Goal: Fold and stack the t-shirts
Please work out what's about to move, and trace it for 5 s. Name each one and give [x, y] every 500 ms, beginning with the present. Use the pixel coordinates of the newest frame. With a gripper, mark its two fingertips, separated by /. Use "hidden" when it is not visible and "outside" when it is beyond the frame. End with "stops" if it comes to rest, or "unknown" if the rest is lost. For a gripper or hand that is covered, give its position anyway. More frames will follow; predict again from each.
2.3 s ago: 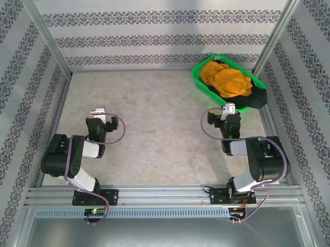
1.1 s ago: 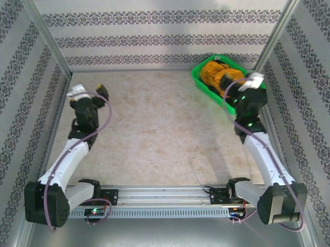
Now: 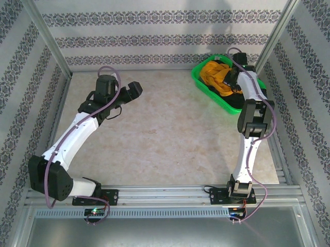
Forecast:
orange t-shirt: [225, 79] [205, 86] [184, 94] [164, 102] [167, 109] [169, 115] [170, 118] [158, 123] [152, 124] [148, 115] [143, 110]
robot's left gripper: [125, 95]/[139, 88] [124, 99]/[138, 92] [119, 101]/[134, 94] [99, 102]/[115, 93] [123, 118]/[134, 111] [141, 129]/[154, 122] [149, 131]/[155, 129] [127, 128]/[127, 128] [121, 122]/[121, 122] [119, 92]/[119, 91] [122, 84]/[122, 83]
robot's right gripper: [231, 85]/[232, 85] [236, 51]/[237, 51] outside [183, 78]/[187, 79] [195, 112]/[204, 115] [194, 122]/[203, 126] [194, 124]/[203, 128] [195, 126]/[202, 131] [181, 131]/[188, 135] [181, 103]/[181, 103] [161, 127]/[170, 132]

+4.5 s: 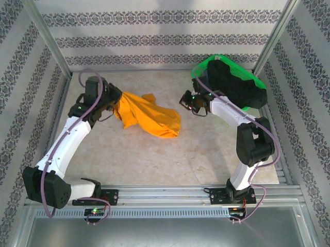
orange t-shirt: [148, 115] [143, 110] [142, 101] [143, 94] [146, 109] [146, 120] [146, 120] [146, 120] [145, 118] [144, 117] [146, 108]
robot's left gripper: [119, 92]/[119, 92] [122, 84]/[122, 83] [113, 82]/[114, 82] [100, 70]/[100, 69] [106, 97]/[109, 92] [107, 126]/[113, 119] [112, 130]/[117, 126] [114, 126]/[114, 126] [108, 114]/[108, 113] [108, 112]/[108, 111] [97, 89]/[97, 88]
robot's right gripper: [181, 104]/[181, 104] [162, 126]/[170, 131] [175, 116]/[175, 117] [190, 80]/[191, 80] [181, 97]/[187, 99] [184, 114]/[193, 117] [183, 116]/[191, 119] [186, 120]/[194, 124] [180, 121]/[185, 126] [183, 120]/[183, 121] [193, 88]/[193, 88]

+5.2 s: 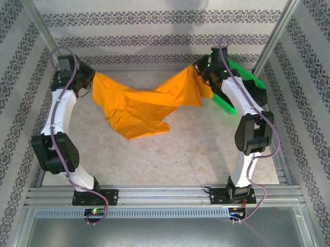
orange t-shirt: [148, 102] [143, 91] [141, 103] [142, 112] [142, 112] [142, 112] [144, 116] [146, 117] [146, 118] [146, 118] [144, 114]
robot's left gripper: [93, 72]/[93, 72] [70, 52]/[70, 52] [87, 117]/[87, 117] [91, 116]/[91, 116] [94, 116]/[94, 115] [94, 114]/[94, 114] [93, 113]/[93, 113] [93, 113]/[93, 113] stops
robot's right gripper: [194, 66]/[194, 66] [208, 52]/[208, 52] [200, 105]/[200, 105] [200, 99]/[206, 104] [198, 124]/[204, 127] [200, 122]/[200, 123] [201, 132]/[201, 132] [201, 128]/[207, 131] [201, 148]/[207, 151] [202, 136]/[202, 136] [200, 120]/[200, 120]

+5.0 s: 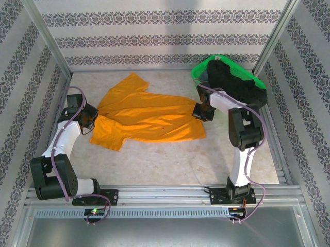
orange t-shirt: [144, 114] [145, 114] [145, 114] [144, 114] [144, 108] [151, 99] [145, 84] [130, 78] [131, 81] [132, 85] [137, 106]
robot's left gripper: [95, 115]/[95, 114] [96, 115]/[96, 115] [96, 115]/[96, 115] [96, 115]/[96, 115] [98, 109]/[99, 109] [97, 103]/[97, 102] [64, 65]/[64, 65] [48, 58]/[48, 58] [73, 66]/[73, 65] [41, 36]/[41, 35] [89, 138]/[91, 129]
robot's right gripper: [200, 120]/[200, 120] [202, 118]/[208, 121] [198, 133]/[207, 136] [200, 131]/[200, 131] [199, 96]/[200, 97] [199, 90]/[199, 90] [209, 47]/[209, 47] [218, 42]/[218, 42] [184, 37]/[184, 37] [203, 24]/[204, 24] [199, 113]/[205, 119]

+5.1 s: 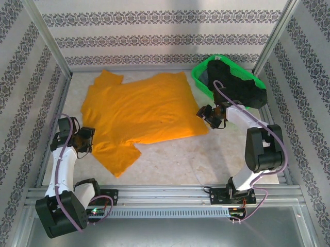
orange t-shirt: [140, 115] [144, 127] [144, 127] [140, 117] [137, 109] [137, 109] [137, 109] [137, 109] [137, 109] [137, 109] [140, 112]
robot's left gripper: [92, 144]/[94, 133] [101, 140]/[102, 134] [105, 118]/[107, 113] [103, 111]/[104, 106] [94, 104]/[95, 96] [103, 143]/[107, 135] [110, 171]/[117, 163] [112, 166]/[113, 165] [112, 159]/[112, 159] [112, 160]/[112, 160] [109, 165]/[109, 165]
robot's right gripper: [199, 117]/[207, 123] [188, 121]/[194, 124] [181, 117]/[187, 120] [176, 106]/[181, 110] [174, 92]/[181, 97] [186, 105]/[193, 110] [193, 118]/[200, 124] [197, 123]/[204, 128] [202, 126]/[207, 131] [200, 128]/[201, 129] [206, 133]/[206, 133]

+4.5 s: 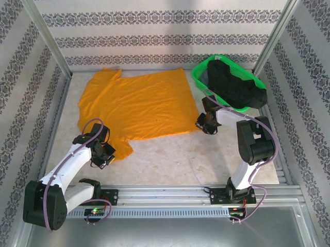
orange t-shirt: [137, 109] [140, 112] [144, 114] [144, 113] [143, 110] [142, 107] stops
robot's left gripper: [112, 160]/[112, 160] [109, 164]/[109, 164] [109, 160]/[109, 160] [108, 124]/[109, 124] [101, 111]/[101, 111] [101, 106]/[101, 106] [103, 102]/[104, 102] [103, 102]/[104, 101] [87, 121]/[95, 113] [87, 140]/[91, 134] [89, 136]/[89, 136]
robot's right gripper: [200, 128]/[201, 129] [206, 133]/[206, 133] [206, 143]/[206, 143] [202, 125]/[202, 125] [204, 119]/[204, 119] [202, 115]/[202, 115] [201, 112]/[201, 112] [200, 110]/[201, 111] [204, 107]/[213, 114] [203, 122]/[210, 128] [202, 124]/[202, 124]

